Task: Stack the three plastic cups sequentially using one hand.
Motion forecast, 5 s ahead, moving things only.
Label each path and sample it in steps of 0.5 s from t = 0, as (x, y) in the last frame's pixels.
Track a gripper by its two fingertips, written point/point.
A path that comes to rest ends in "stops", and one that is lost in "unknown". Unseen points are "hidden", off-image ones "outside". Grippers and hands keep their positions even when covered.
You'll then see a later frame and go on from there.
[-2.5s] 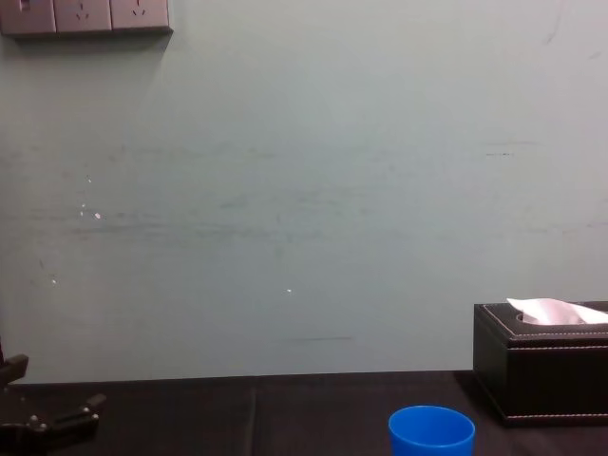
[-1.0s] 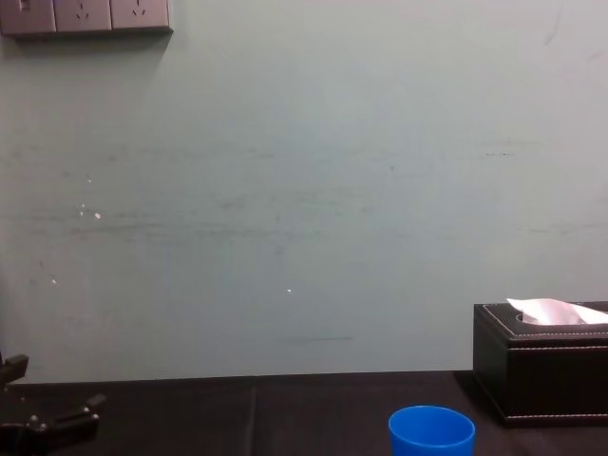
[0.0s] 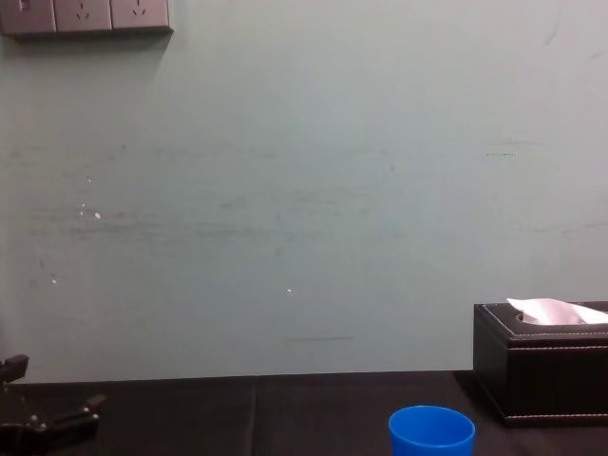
purple plastic cup: hidden hidden (570, 454) (558, 437) (510, 360) (456, 357) (422, 357) (421, 362) (424, 368) (426, 377) (427, 392)
right gripper: outside outside outside (527, 454)/(569, 420) (474, 376)/(511, 344) (422, 373)/(455, 341) (389, 372)/(420, 341) (389, 375)/(419, 345) (392, 381)/(422, 351) (393, 391)/(423, 360) (394, 400)/(425, 366)

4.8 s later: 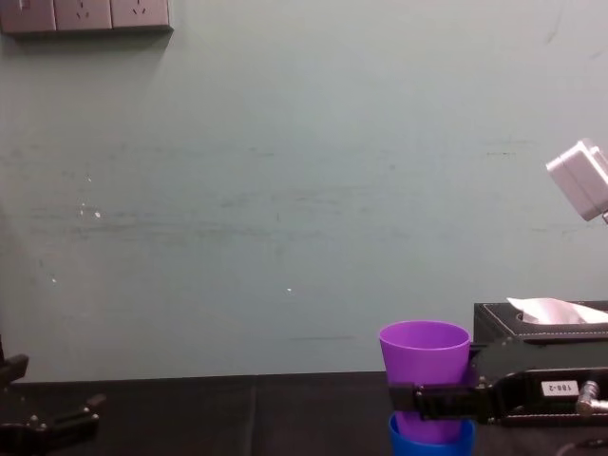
purple plastic cup: (427, 383) (428, 406) (429, 426) (431, 442) (432, 451) stops
right gripper: (393, 397)/(424, 366) (394, 404)/(426, 366) (398, 405)/(432, 362) (409, 400)/(442, 354) (454, 416)/(478, 363) (549, 432)/(585, 382) outside outside outside outside outside

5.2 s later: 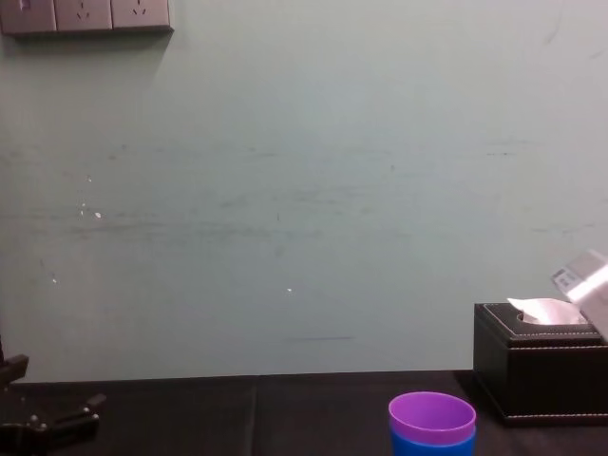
lime green plastic cup: hidden hidden hidden hidden hidden (448, 372) (437, 348) (431, 345) (433, 349) (433, 353) (432, 357)
right gripper: outside outside outside outside outside (425, 382)/(458, 346) (413, 352)/(442, 322) (408, 344)/(435, 317) (411, 346)/(438, 321) (411, 350)/(437, 325) (410, 353)/(437, 329)

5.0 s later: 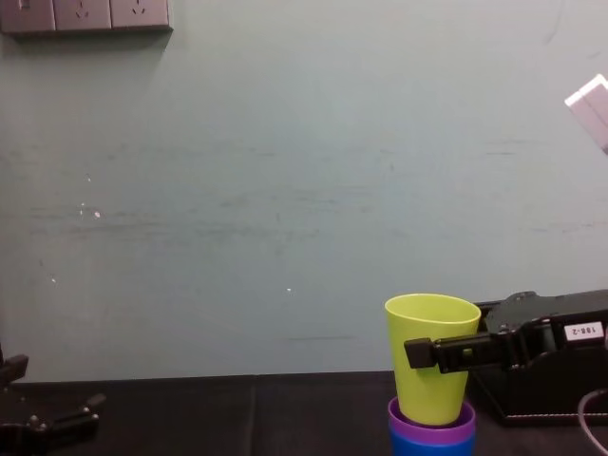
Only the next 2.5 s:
lime green plastic cup: (432, 357) (430, 370) (429, 372) (431, 425) (431, 438) (431, 438)
right gripper: (410, 353)/(437, 329) (408, 368)/(434, 342) (408, 370)/(434, 343) (408, 373)/(437, 336) (440, 351)/(471, 313) (512, 344)/(554, 312)

